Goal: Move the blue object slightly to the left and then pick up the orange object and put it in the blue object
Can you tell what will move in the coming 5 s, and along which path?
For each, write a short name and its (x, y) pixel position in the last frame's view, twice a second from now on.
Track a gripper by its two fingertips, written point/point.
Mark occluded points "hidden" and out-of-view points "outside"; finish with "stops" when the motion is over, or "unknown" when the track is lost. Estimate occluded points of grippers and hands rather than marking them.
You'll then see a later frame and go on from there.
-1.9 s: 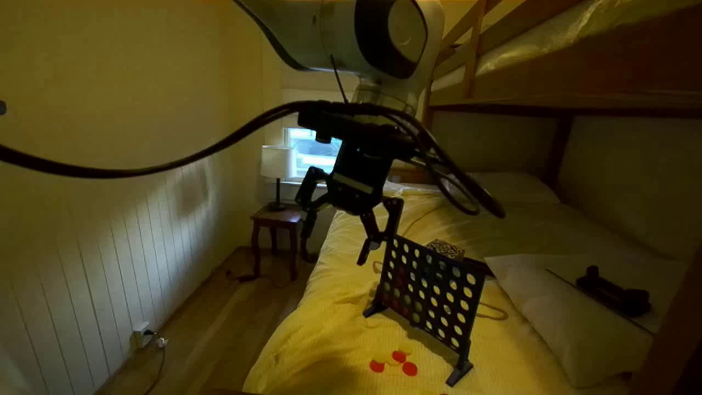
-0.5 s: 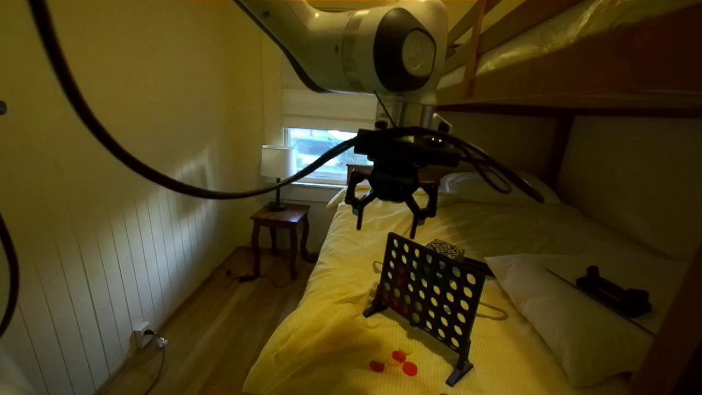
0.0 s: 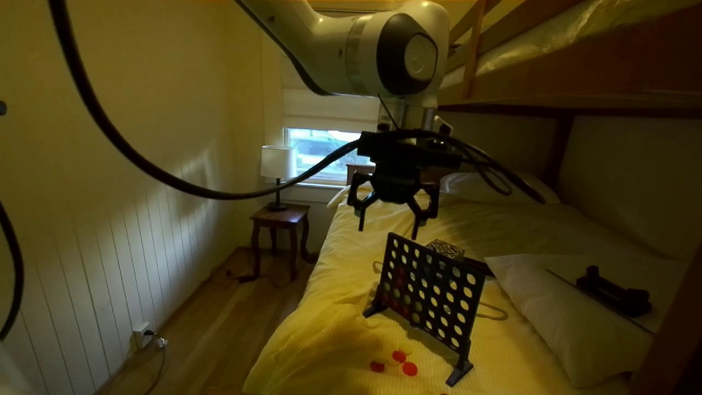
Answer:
gripper: (414, 238)/(366, 231) (417, 237)/(369, 231) (436, 230)/(392, 232) (449, 229)/(412, 236) (447, 234)/(412, 241) (448, 238)/(414, 241) (449, 244)/(416, 247) (446, 248)/(414, 252) (439, 261)/(417, 264) (432, 265)/(424, 265) (431, 262)/(425, 260)

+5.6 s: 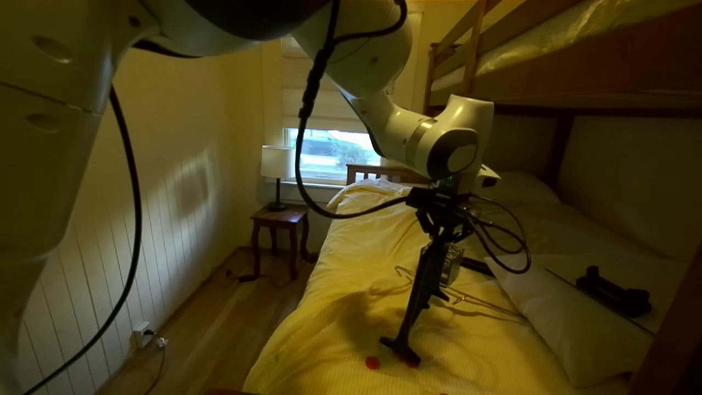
dark blue Connect Four grid: (422, 291) (414, 280) (395, 273) stops
gripper: (442, 251)/(436, 249) (433, 242)/(427, 240) (410, 239)/(405, 237) (402, 243)/(397, 241) (409, 242)/(388, 237) (415, 229)/(383, 223) (430, 222)/(394, 213) (448, 258)/(408, 239) (456, 305)/(417, 279) (456, 307)/(418, 280) (443, 338)/(411, 307)

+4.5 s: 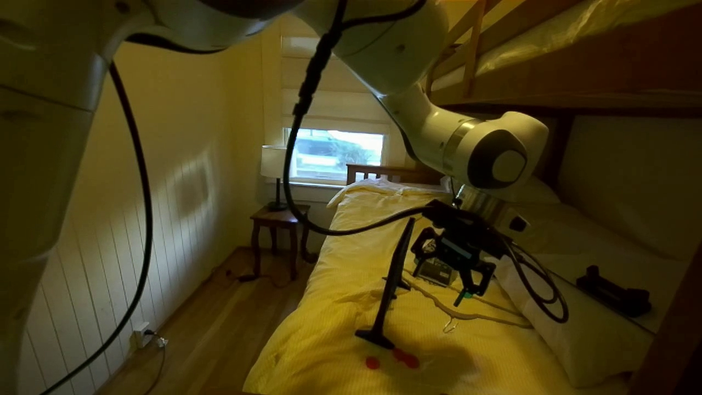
orange-red game disc: (411, 361) (411, 361) (411, 361) (411, 361) (411, 361) (411, 361) (409, 359) (409, 358) (415, 356) (425, 349) (440, 329)
gripper: (457, 306)/(419, 280) (444, 336)/(412, 305) (435, 356)/(410, 321) (429, 363)/(411, 329) (420, 368)/(410, 347) (423, 376)/(408, 345) (416, 367)/(411, 355) (417, 366)/(413, 356) (422, 360)/(421, 357) (432, 353)/(430, 350) (452, 331)/(449, 329)

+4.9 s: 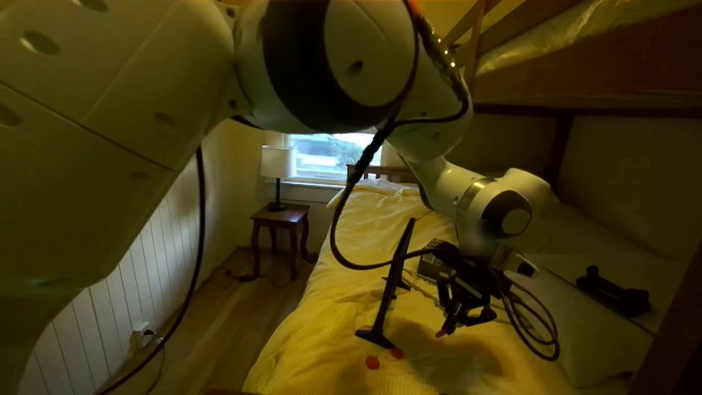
orange-red game disc: (440, 334) (441, 302) (431, 275) (422, 256) (409, 243) (401, 236) (401, 236) (402, 238) (401, 240) (399, 241) (393, 250)
gripper: (450, 335)/(447, 333) (451, 300)/(447, 299) (440, 267)/(436, 267) (428, 247)/(425, 247) (413, 240)/(410, 240) (405, 236)/(402, 237) (406, 237)/(403, 237) (407, 239)/(404, 239) (404, 243)/(401, 243) (403, 245)/(400, 244) (407, 246)/(393, 245)

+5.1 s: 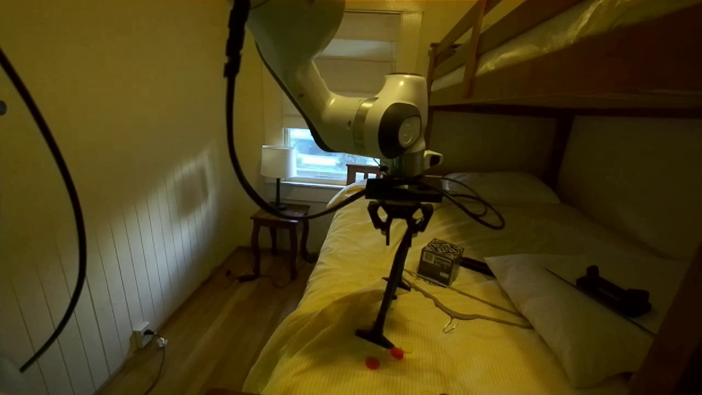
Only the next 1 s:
orange-red game disc: (392, 252) (375, 310) (370, 329)
gripper: (410, 245)/(390, 244) (414, 241)/(378, 236) (414, 237)/(377, 229)

